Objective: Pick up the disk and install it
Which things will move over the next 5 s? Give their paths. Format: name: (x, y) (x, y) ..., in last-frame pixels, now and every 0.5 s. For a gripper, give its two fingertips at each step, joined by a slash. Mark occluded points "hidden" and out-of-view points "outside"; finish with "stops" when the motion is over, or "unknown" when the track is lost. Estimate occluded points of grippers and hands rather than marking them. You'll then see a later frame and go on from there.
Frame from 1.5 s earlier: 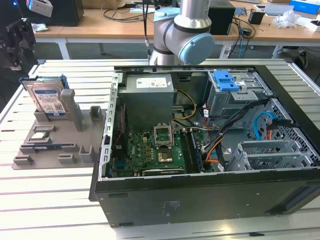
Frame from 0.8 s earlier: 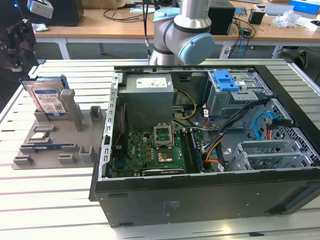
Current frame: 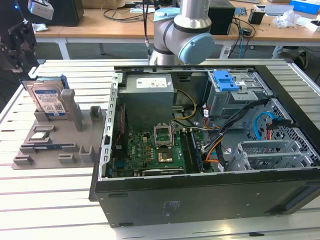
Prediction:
gripper: (33, 67)/(25, 79) (34, 68)/(26, 80) (34, 69)/(26, 81) (35, 70)/(27, 81) (37, 72)/(30, 83) (39, 79)/(33, 91) (40, 83)/(34, 94) (41, 84)/(35, 96) (41, 84)/(35, 96) (41, 85)/(35, 96) (40, 88)/(37, 94)

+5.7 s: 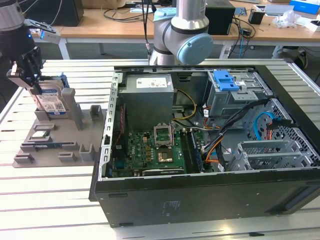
hard disk in blue caddy: (50, 97) (50, 97) (50, 96) (49, 93) (48, 91) (47, 89) (45, 86) (44, 84) (43, 80) (41, 75) (39, 71)
gripper: (40, 88)/(37, 94) (40, 88)/(37, 94) (40, 88)/(37, 94) (38, 84)/(35, 90) (37, 82)/(34, 88) (36, 79)/(32, 85) (34, 75)/(30, 81) (33, 72)/(29, 79) (31, 69)/(27, 75) (29, 64)/(24, 70) (26, 60)/(22, 66)

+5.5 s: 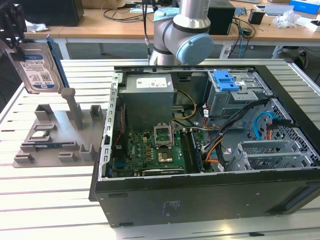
hard disk in blue caddy: (38, 67) (35, 61) (33, 56) (31, 51) (29, 46) (27, 40) (24, 33) (21, 26) (20, 22) (18, 17) (18, 14)
gripper: (24, 55)/(20, 61) (21, 50)/(17, 56) (19, 45)/(14, 51) (17, 40)/(12, 46) (14, 35)/(9, 40) (11, 28)/(5, 33) (7, 20)/(1, 25) (3, 13)/outside outside outside outside

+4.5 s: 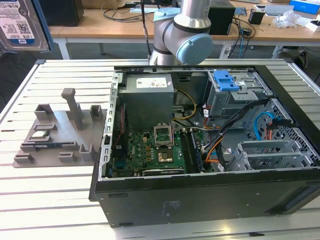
hard disk in blue caddy: (18, 17) (18, 14) (17, 11) (16, 9) (15, 6) (14, 4) (15, 4) (17, 4) (25, 4) (34, 4) (43, 4)

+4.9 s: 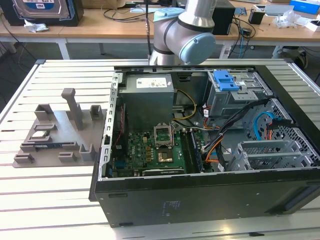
hard disk in blue caddy: (42, 4) (51, 4) (59, 4) (67, 4) (76, 4) (86, 4) (96, 4) (105, 4) (114, 4) (123, 4) (130, 4)

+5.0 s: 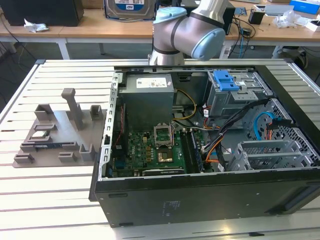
hard disk in blue caddy: (130, 4) (135, 5) (139, 5) (143, 7) (146, 7) (152, 8) (160, 8) (168, 8) (173, 8) (181, 8) (188, 9)

